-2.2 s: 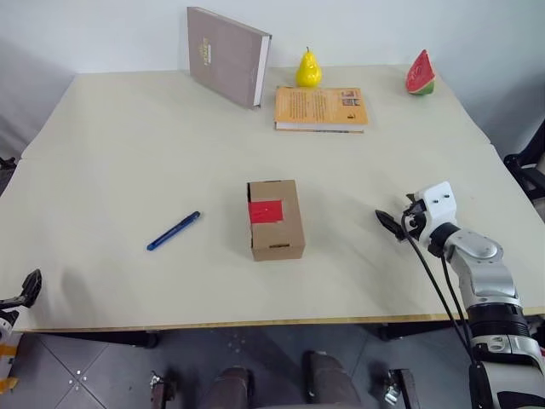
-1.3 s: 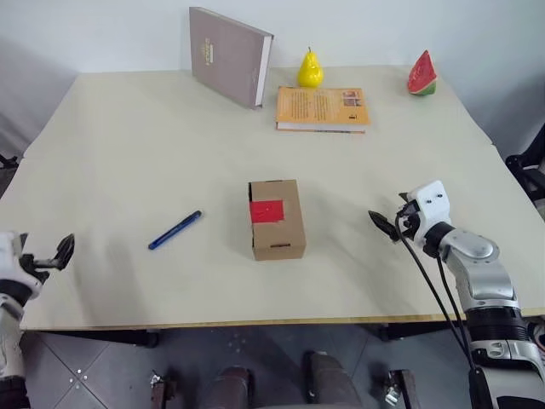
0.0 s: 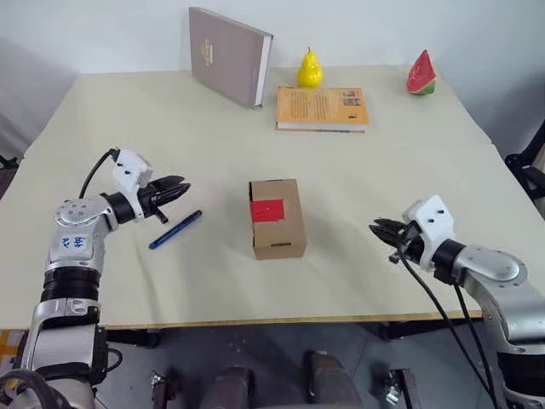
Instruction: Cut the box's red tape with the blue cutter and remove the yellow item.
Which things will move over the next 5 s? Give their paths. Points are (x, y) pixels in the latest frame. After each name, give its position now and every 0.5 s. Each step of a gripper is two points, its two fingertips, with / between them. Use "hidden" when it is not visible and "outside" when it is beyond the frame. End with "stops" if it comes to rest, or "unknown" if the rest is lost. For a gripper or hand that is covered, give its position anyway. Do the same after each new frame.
cardboard box with red tape: (277, 220) (283, 218) (284, 209) (274, 204) (273, 205) (275, 207) (283, 213) (292, 218) (302, 223) (308, 228) (312, 228)
left gripper: (191, 184)/(185, 178) (227, 180)/(226, 178) (260, 167)/(260, 165) (231, 160)/(230, 157) (227, 177)/(226, 174) (233, 200)/(232, 197) (241, 210)/(240, 207) (233, 203)/(229, 198) (226, 196)/(218, 188) (204, 191)/(189, 179) (158, 227)/(135, 210)
right gripper: (369, 226)/(374, 220) (327, 236)/(328, 233) (289, 242)/(290, 239) (313, 221)/(313, 218) (319, 218)/(319, 216) (317, 222)/(318, 219) (314, 243)/(315, 240) (338, 234)/(342, 230) (361, 226)/(369, 219) (371, 213)/(389, 202) (358, 205)/(374, 181)

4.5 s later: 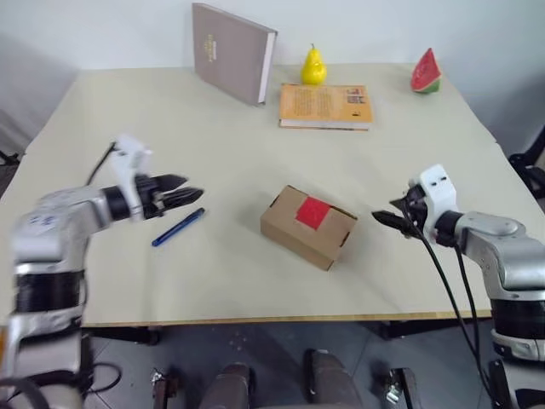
blue cutter: (178, 227) (182, 226) (183, 225) (179, 223) (184, 231) (201, 254) (217, 278) (224, 288) (227, 287) (229, 282) (222, 259)
left gripper: (204, 191)/(189, 179) (158, 227)/(135, 210) (144, 246)/(121, 228) (160, 238)/(150, 228) (175, 242)/(174, 237) (189, 265)/(188, 258) (204, 288)/(203, 279) (211, 297)/(210, 288) (213, 296)/(213, 287) (214, 291)/(213, 282) (208, 270)/(205, 262)
right gripper: (371, 213)/(389, 202) (358, 205)/(374, 181) (349, 215)/(365, 180) (351, 218)/(368, 183) (337, 228)/(353, 197) (301, 250)/(310, 230) (265, 271)/(268, 263) (247, 279)/(247, 276) (245, 279)/(245, 276) (254, 274)/(254, 268) (252, 246)/(254, 230)

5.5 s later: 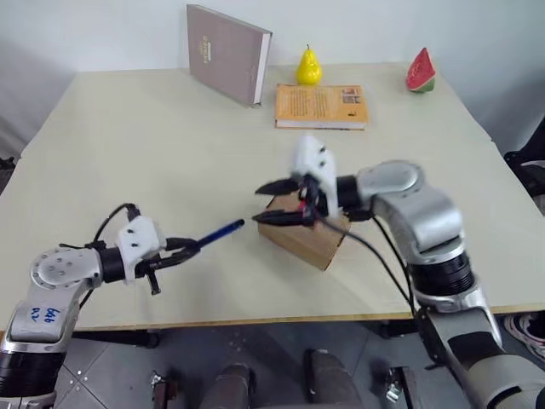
blue cutter: (215, 236) (243, 199) (264, 185) (265, 185) (278, 170) (302, 155) (327, 160) (334, 179) (334, 183) (337, 187) (345, 185)
left gripper: (201, 250)/(198, 242) (231, 215)/(227, 206) (252, 201)/(248, 192) (253, 200)/(248, 191) (214, 219)/(199, 195) (214, 223)/(196, 192) (269, 207)/(262, 191) (287, 210)/(286, 207) (291, 214)/(291, 212) stops
right gripper: (251, 218)/(255, 192) (253, 196)/(265, 173) (250, 195)/(260, 182) (256, 193)/(259, 186) (275, 176)/(277, 171) (302, 159)/(303, 155) (326, 164)/(328, 160) (329, 184)/(330, 179) (328, 189)/(330, 184) (333, 193)/(335, 189) (340, 191)/(342, 187)

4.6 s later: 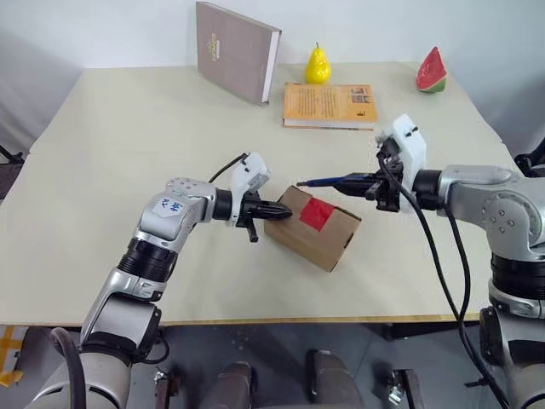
blue cutter: (339, 180) (347, 186) (354, 192) (350, 189) (350, 190) (352, 195) (355, 199) (364, 210) (372, 216) (361, 210) (350, 196)
right gripper: (332, 186)/(334, 181) (342, 192)/(344, 188) (350, 198)/(353, 193) (346, 195)/(348, 190) (345, 197)/(348, 192) (347, 202)/(350, 197) (350, 207)/(352, 203) (363, 222)/(366, 217) (372, 229)/(375, 224) (360, 223)/(363, 217) (349, 208)/(352, 203)

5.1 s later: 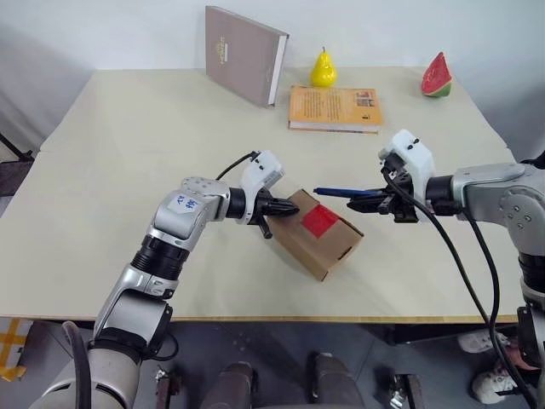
cardboard box with red tape: (313, 234) (313, 234) (313, 235) (315, 236) (316, 236) (315, 236) (312, 239) (308, 242) (302, 247) stops
blue cutter: (348, 193) (346, 199) (351, 204) (361, 209) (372, 217) (369, 217) (361, 216) (353, 216) (351, 221) (349, 220) (353, 224)
left gripper: (300, 210)/(299, 208) (300, 210)/(299, 208) (300, 211)/(299, 208) (302, 213)/(301, 210) (302, 213)/(301, 210) (301, 212)/(300, 210) (299, 214)/(298, 212) (297, 217)/(296, 214) (293, 222)/(292, 219) (288, 228)/(287, 225) (284, 235)/(284, 233)
right gripper: (347, 205)/(350, 200) (344, 211)/(348, 206) (349, 216)/(352, 211) (360, 222)/(364, 217) (371, 229)/(374, 224) (368, 230)/(370, 224) (359, 229)/(362, 224) (350, 229)/(353, 223) (347, 232)/(350, 227) (347, 231)/(351, 226) (350, 236)/(354, 231)

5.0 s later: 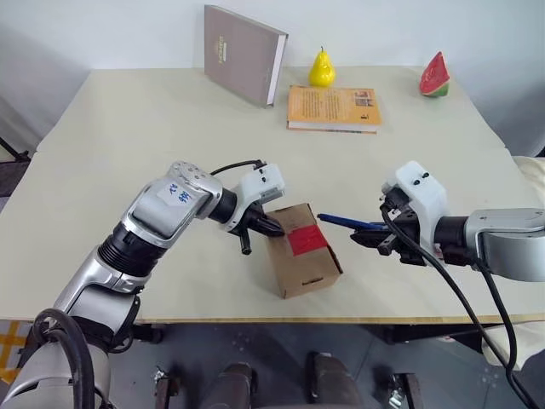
blue cutter: (353, 224) (361, 240) (370, 253) (374, 260) (366, 255) (352, 245) (341, 238) (351, 237) (360, 241) (372, 259) (373, 258)
left gripper: (284, 235)/(284, 233) (291, 235)/(291, 233) (296, 236)/(296, 233) (299, 236)/(299, 233) (298, 236)/(298, 234) (296, 237)/(296, 235) (295, 238)/(295, 235) (296, 238)/(296, 236) stops
right gripper: (350, 236)/(354, 231) (357, 252)/(361, 247) (364, 265)/(369, 260) (368, 272)/(373, 267) (361, 267)/(366, 262) (347, 257)/(352, 252) (336, 249)/(341, 245) (345, 248)/(350, 243) (354, 254)/(359, 249) (366, 271)/(371, 266) (367, 271)/(372, 266)

